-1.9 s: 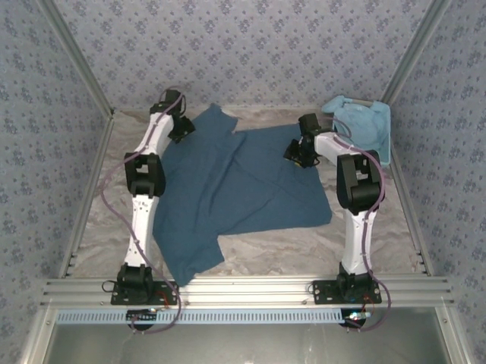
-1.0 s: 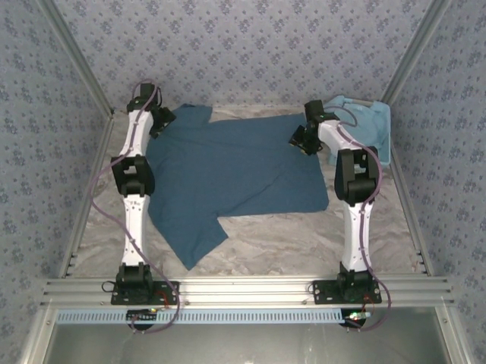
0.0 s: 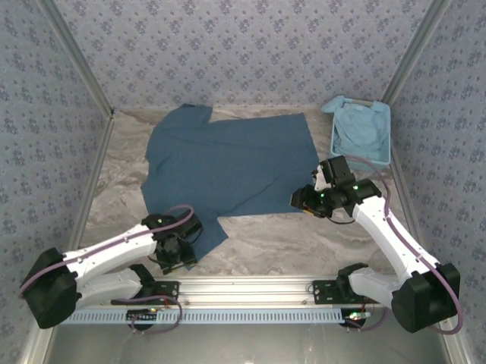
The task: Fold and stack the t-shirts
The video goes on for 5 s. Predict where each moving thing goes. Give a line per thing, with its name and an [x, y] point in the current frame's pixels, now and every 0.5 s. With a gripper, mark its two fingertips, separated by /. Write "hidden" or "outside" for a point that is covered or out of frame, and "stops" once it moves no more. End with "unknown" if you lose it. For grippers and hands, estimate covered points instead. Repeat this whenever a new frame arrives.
dark blue t-shirt: [228, 176] [227, 177] [227, 177] [226, 178] [226, 179] [228, 179] [235, 181] [238, 179] [238, 174] [238, 168] [238, 166]
robot's left gripper: [175, 269]/[189, 264] [191, 260]/[195, 259] [183, 261]/[183, 261] [177, 262]/[177, 262] [175, 260]/[175, 260] [176, 255]/[176, 255] [179, 237]/[179, 237] [183, 186]/[183, 186] [178, 172]/[178, 172] [176, 164]/[176, 164] [173, 161]/[173, 161]
robot's right gripper: [292, 204]/[302, 209] [295, 210]/[305, 214] [325, 208]/[335, 216] [326, 209]/[333, 216] [319, 213]/[324, 219] [321, 215]/[322, 216] [326, 230]/[326, 231] [327, 211]/[327, 212] [325, 198]/[326, 198] [325, 191]/[325, 191] [324, 185]/[324, 185]

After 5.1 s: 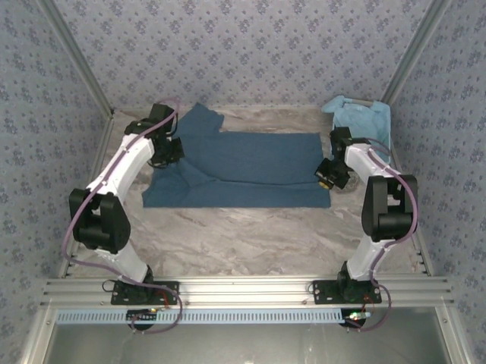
dark blue t-shirt: [238, 166] [238, 165] [238, 165] [237, 168] [233, 180] stops
robot's left gripper: [173, 159]/[173, 159] [173, 157]/[173, 157] [160, 181]/[168, 176] [166, 195]/[169, 192] [155, 215]/[158, 212] [171, 195]/[177, 190] [180, 201]/[188, 193] [183, 206]/[190, 199] [186, 202]/[189, 199] [189, 197]/[189, 197] [196, 179]/[196, 179]
robot's right gripper: [323, 185]/[324, 185] [322, 182]/[322, 182] [322, 176]/[329, 181] [317, 199]/[319, 201] [316, 219]/[320, 222] [316, 206]/[317, 207] [325, 194]/[326, 194] [320, 181]/[321, 181] [310, 183]/[312, 184] stops

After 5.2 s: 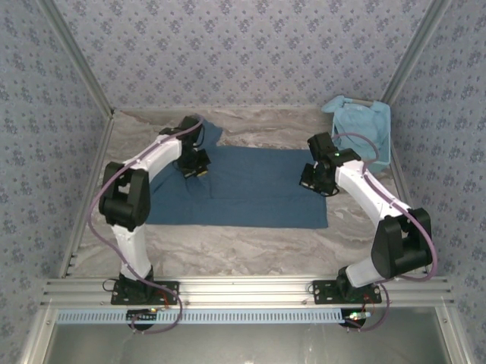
dark blue t-shirt: [232, 182] [232, 182] [232, 182] [230, 190] [223, 200] [216, 209] stops
robot's left gripper: [203, 173]/[203, 173] [208, 172]/[218, 170] [173, 189]/[178, 185] [166, 210]/[169, 206] [156, 231]/[160, 226] [148, 235]/[154, 227] [150, 164]/[158, 156] [169, 142]/[174, 133] [175, 146]/[179, 138] [177, 143]/[178, 140] [177, 142]/[177, 142]
robot's right gripper: [309, 186]/[310, 187] [310, 187]/[311, 187] [311, 206]/[313, 207] [311, 220]/[312, 220] [310, 241]/[312, 242] [302, 237]/[306, 238] [292, 175]/[303, 178] [277, 156]/[289, 162] [275, 153]/[286, 158] [277, 154]/[288, 160] [294, 159]/[304, 164]

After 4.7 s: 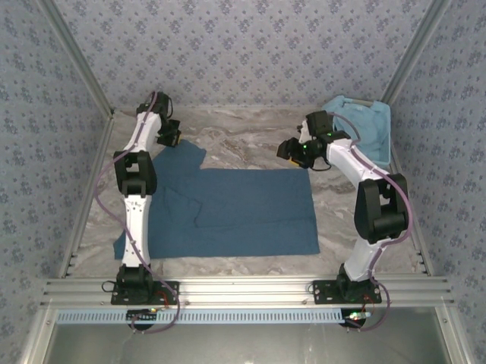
dark blue t-shirt: [215, 209] [215, 209] [215, 209] [217, 212] [220, 216] [220, 221] [220, 225] [220, 229] [218, 231] [217, 231] [221, 219]
robot's left gripper: [178, 142]/[178, 142] [177, 139]/[177, 139] [178, 145]/[178, 145] [173, 157]/[173, 157] [158, 179]/[158, 179] [143, 218]/[143, 218] [139, 235]/[139, 235] [140, 248]/[140, 248] [142, 254]/[144, 248] [147, 215]/[151, 207] [165, 206]/[169, 199]
robot's right gripper: [279, 155]/[290, 161] [298, 164]/[308, 168] [301, 167]/[308, 170] [301, 165]/[301, 165] [305, 175]/[306, 175] [313, 200]/[314, 200] [317, 212]/[318, 212] [318, 216]/[319, 216] [316, 216]/[324, 218] [298, 204]/[304, 205] [293, 201]/[297, 203]

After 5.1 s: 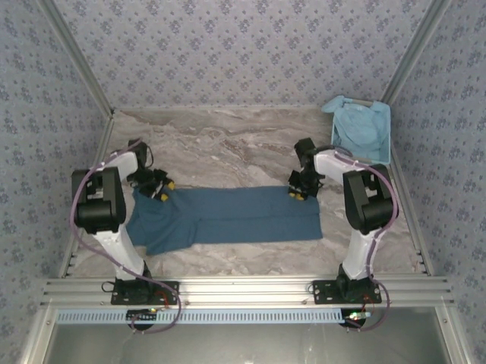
dark blue t-shirt: [222, 217] [224, 198] stops
robot's left gripper: [167, 197]/[171, 190] [151, 181]/[160, 170] [154, 225]/[164, 214] [159, 216]/[159, 216] [161, 227]/[163, 224] [151, 231]/[159, 223] [144, 217]/[152, 207] [147, 210]/[153, 203] [147, 212]/[154, 205] [151, 210]/[155, 205] [152, 204]/[152, 204]
robot's right gripper: [293, 195]/[297, 197] [283, 165]/[293, 168] [263, 187]/[273, 189] [263, 187]/[272, 189] [263, 187]/[272, 189] [263, 191]/[272, 193] stops

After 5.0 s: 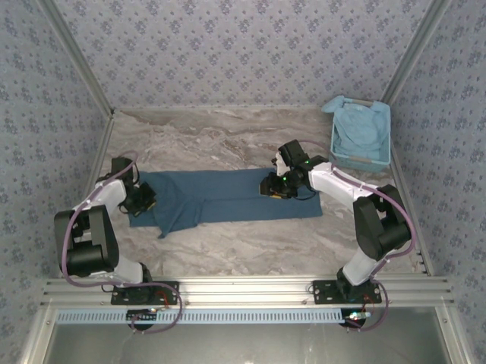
dark blue t-shirt: [224, 198] [224, 197] [223, 196] [223, 196] [225, 194] [232, 187] [239, 184] [246, 183] [252, 182] stops
robot's left gripper: [152, 204]/[152, 204] [144, 184]/[144, 184] [143, 176]/[143, 176] [145, 177]/[149, 175] [141, 182]/[149, 176] [169, 207]/[174, 202] [202, 146]/[207, 142] [230, 133]/[237, 126] [217, 145]/[228, 138] [212, 259]/[224, 252] [230, 253]/[233, 252]
robot's right gripper: [262, 193]/[271, 195] [262, 193]/[271, 195] [264, 195]/[273, 197] [268, 196]/[276, 198] [290, 183]/[298, 186] [297, 182]/[304, 183] [298, 222]/[305, 225] [264, 233]/[271, 237] [281, 208]/[291, 216] [291, 227]/[302, 234] [293, 234]/[303, 240]

